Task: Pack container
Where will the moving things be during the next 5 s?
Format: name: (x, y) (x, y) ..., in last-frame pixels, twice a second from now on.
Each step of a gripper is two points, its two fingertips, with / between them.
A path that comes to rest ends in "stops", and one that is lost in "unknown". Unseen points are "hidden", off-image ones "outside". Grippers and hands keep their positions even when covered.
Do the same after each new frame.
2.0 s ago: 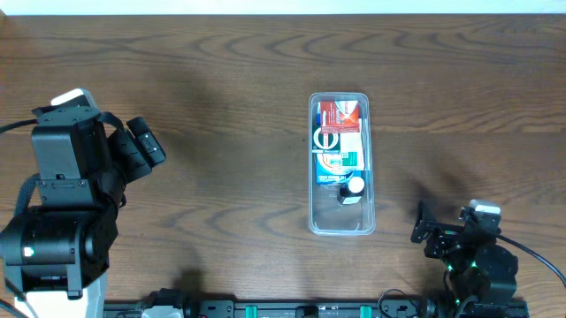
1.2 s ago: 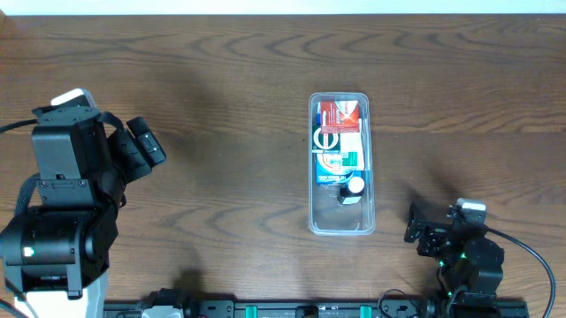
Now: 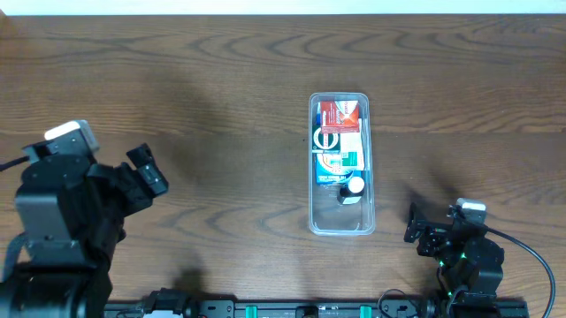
robot's left gripper: (94, 172)/(149, 148) (111, 186)/(161, 167) (125, 208)/(172, 192) (132, 212)/(177, 198) (143, 215)/(186, 201) (149, 218)/(190, 204) (153, 222)/(193, 208) stops

